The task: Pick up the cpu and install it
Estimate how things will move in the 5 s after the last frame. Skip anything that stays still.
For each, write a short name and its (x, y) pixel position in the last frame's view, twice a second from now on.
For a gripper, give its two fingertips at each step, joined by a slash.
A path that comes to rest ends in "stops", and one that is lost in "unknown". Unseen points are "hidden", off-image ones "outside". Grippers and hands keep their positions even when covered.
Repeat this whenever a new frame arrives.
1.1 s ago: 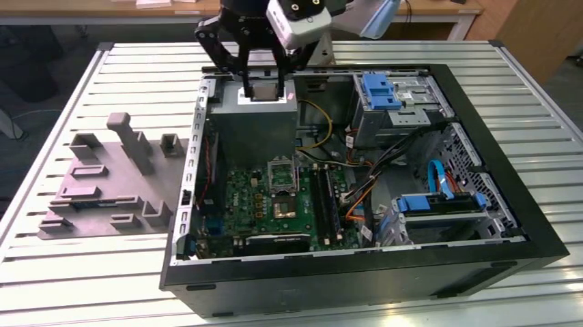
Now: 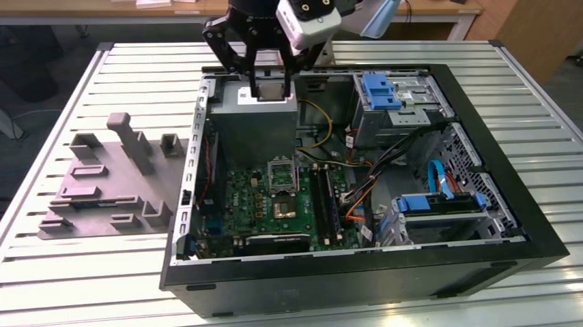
square silver CPU: (271, 90) (273, 90) (276, 90) (279, 90) (281, 90) (284, 90) stops
gripper: (286, 95)/(258, 97) (289, 95)/(261, 96) (292, 95)/(264, 96) (295, 95)/(267, 96) (297, 95)/(270, 96) (300, 95)/(272, 96) stops

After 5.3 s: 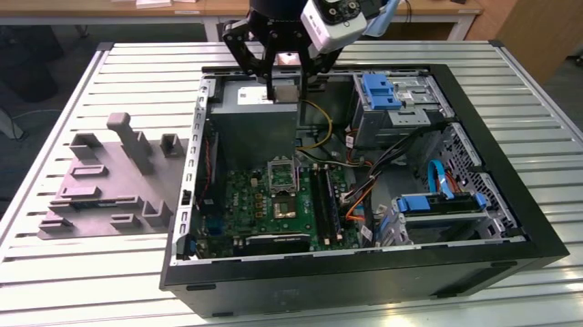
square silver CPU: (286, 94) (286, 95) (286, 96) (286, 97) (286, 98) (286, 99) (287, 102) (287, 103) stops
gripper: (302, 97)/(274, 99) (302, 100)/(274, 101) (302, 100)/(274, 102) (302, 102)/(274, 103) (302, 102)/(275, 104) (302, 103)/(275, 104) (302, 104)/(275, 106) (303, 108)/(275, 109) stops

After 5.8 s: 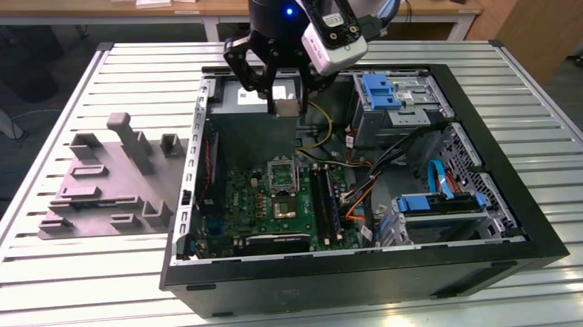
square silver CPU: (287, 108) (287, 109) (287, 109) (287, 110) (287, 111) (287, 112) (287, 115) (287, 119) (287, 123) stops
gripper: (303, 111)/(275, 113) (303, 113)/(275, 115) (303, 115)/(275, 116) (303, 115)/(275, 117) (303, 115)/(275, 117) (303, 116)/(275, 117) (303, 119)/(276, 120) (303, 123)/(276, 125) (303, 126)/(276, 128) stops

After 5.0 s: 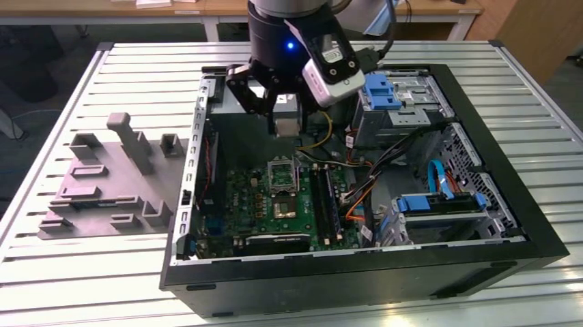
square silver CPU: (287, 127) (287, 130) (287, 132) (287, 132) (287, 133) (287, 134) (287, 136) (287, 137) (287, 138) stops
gripper: (303, 131)/(276, 132) (303, 133)/(276, 135) (302, 135)/(276, 137) (302, 136)/(276, 137) (302, 137)/(276, 139) (302, 138)/(276, 140) (302, 139)/(276, 140) (302, 140)/(276, 141) (302, 142)/(276, 143) stops

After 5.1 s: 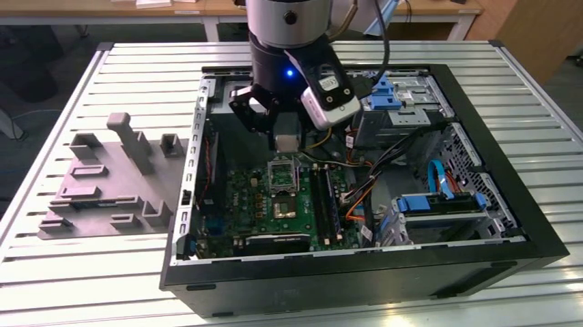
square silver CPU: (287, 143) (286, 146) (286, 149) (286, 153) (286, 156) (285, 159) (285, 160) stops
gripper: (302, 147)/(276, 148) (302, 150)/(276, 151) (302, 153)/(276, 154) (301, 157)/(276, 158) (301, 160)/(276, 162) (301, 163)/(276, 164) (301, 164)/(276, 165) stops

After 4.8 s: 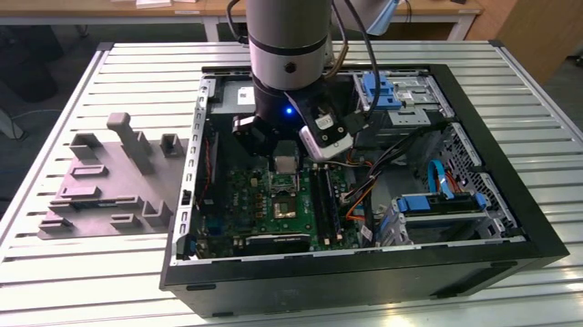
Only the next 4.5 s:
square silver CPU: (285, 164) (285, 165) (285, 166) (285, 169) (285, 172) (285, 175) (285, 180) (285, 183) (285, 186) (285, 188)
gripper: (301, 168)/(276, 169) (301, 168)/(276, 169) (301, 168)/(276, 170) (301, 170)/(277, 171) (300, 174)/(277, 175) (300, 179)/(277, 180) (300, 182)/(277, 184) (300, 186)/(277, 187) (300, 189)/(277, 190) (300, 191)/(277, 193)

